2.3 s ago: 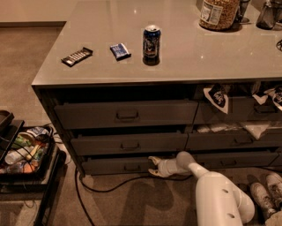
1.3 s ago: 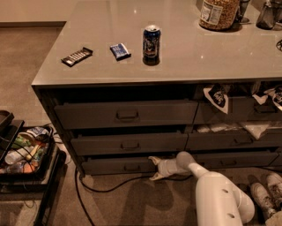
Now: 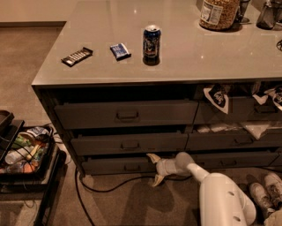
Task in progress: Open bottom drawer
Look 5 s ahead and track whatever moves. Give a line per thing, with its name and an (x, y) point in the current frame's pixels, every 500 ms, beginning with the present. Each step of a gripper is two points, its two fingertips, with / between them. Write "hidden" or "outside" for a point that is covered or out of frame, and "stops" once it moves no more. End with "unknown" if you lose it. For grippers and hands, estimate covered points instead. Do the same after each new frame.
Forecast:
robot gripper: (147, 154)/(153, 186) (148, 153)/(153, 183) (148, 153)/(153, 182) (153, 153)/(158, 179) (156, 153)/(159, 178) (156, 153)/(159, 177) (156, 153)/(159, 176) (156, 153)/(159, 176) (156, 154)/(158, 175) (155, 154)/(157, 174) (154, 155)/(156, 172)

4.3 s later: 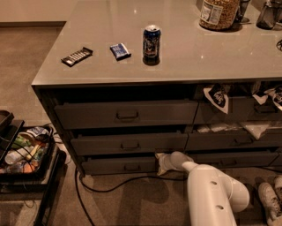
robot gripper: (156, 154)/(158, 175) (154, 155)/(157, 172) (153, 156)/(156, 170) (154, 157)/(156, 171) (153, 159)/(156, 173) (154, 160)/(156, 174) (154, 159)/(156, 173) (154, 161)/(156, 175) stops

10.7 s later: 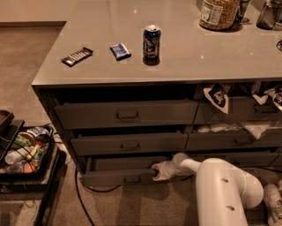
robot gripper: (152, 166)/(153, 179) (152, 168)/(153, 181) (153, 170)/(153, 182) (153, 172)/(154, 184) (154, 173)/(154, 185) (154, 172)/(156, 188) (155, 172)/(157, 190) (156, 169)/(160, 196) (155, 167)/(161, 202) (154, 171)/(161, 206) (152, 177)/(163, 214)

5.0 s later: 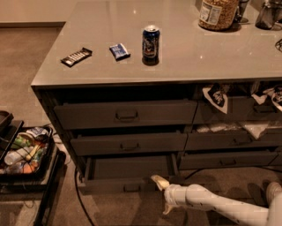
robot gripper: (152, 177)/(163, 214) (149, 186)/(160, 217) (149, 194)/(154, 211) (151, 196)/(152, 201) (153, 185)/(154, 189) (155, 175)/(156, 178) (156, 170)/(157, 173) (157, 168)/(157, 171) (157, 165)/(158, 168) (157, 164)/(158, 167) (158, 162)/(159, 165)

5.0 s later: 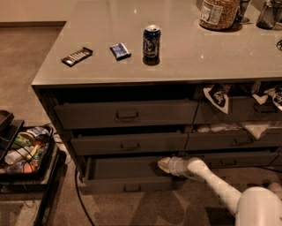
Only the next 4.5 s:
dark gray drawer: (131, 171) (131, 171) (131, 171) (131, 172) (131, 174) (131, 175) (131, 176) (132, 177) (132, 178) (132, 183)
robot gripper: (158, 162)/(159, 165) (159, 161)/(160, 164) (162, 163)/(162, 166) (162, 169)/(163, 172) (162, 172)/(163, 174) (161, 173)/(162, 176) (160, 176)/(161, 178) (158, 179)/(159, 182) (156, 181)/(157, 184) (157, 187)/(158, 191)

